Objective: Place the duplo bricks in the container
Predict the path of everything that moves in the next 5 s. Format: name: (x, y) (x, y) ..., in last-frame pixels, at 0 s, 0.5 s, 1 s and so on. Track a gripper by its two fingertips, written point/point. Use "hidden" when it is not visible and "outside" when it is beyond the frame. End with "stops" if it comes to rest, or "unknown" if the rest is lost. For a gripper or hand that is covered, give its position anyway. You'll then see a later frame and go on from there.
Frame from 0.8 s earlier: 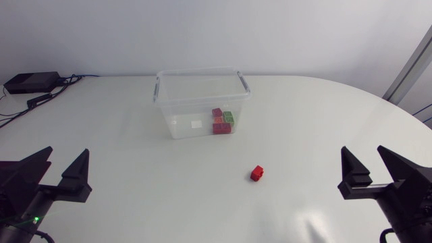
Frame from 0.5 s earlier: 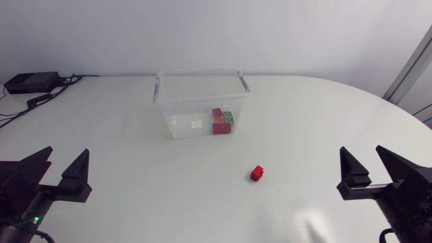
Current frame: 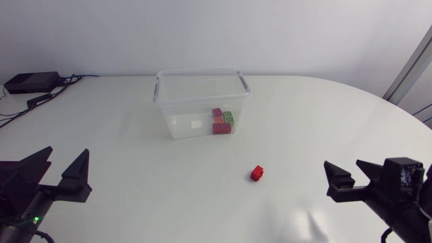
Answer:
small red duplo brick: (257, 173) (257, 173) (257, 173) (257, 173) (257, 173) (258, 167) hidden hidden (218, 119) stops
orange duplo brick: (218, 122) (218, 122) (218, 122) (218, 122) (218, 122) (218, 122) (218, 122) (216, 121) (208, 120) stops
robot's right gripper: (320, 165)/(353, 164) (278, 161)/(308, 160) (245, 176)/(273, 178) (241, 175)/(268, 179) (251, 174)/(262, 176) (254, 171)/(261, 171) (241, 77)/(249, 77) (218, 81)/(231, 79) (233, 56)/(263, 53) (296, 77)/(337, 72) (308, 152)/(347, 138)

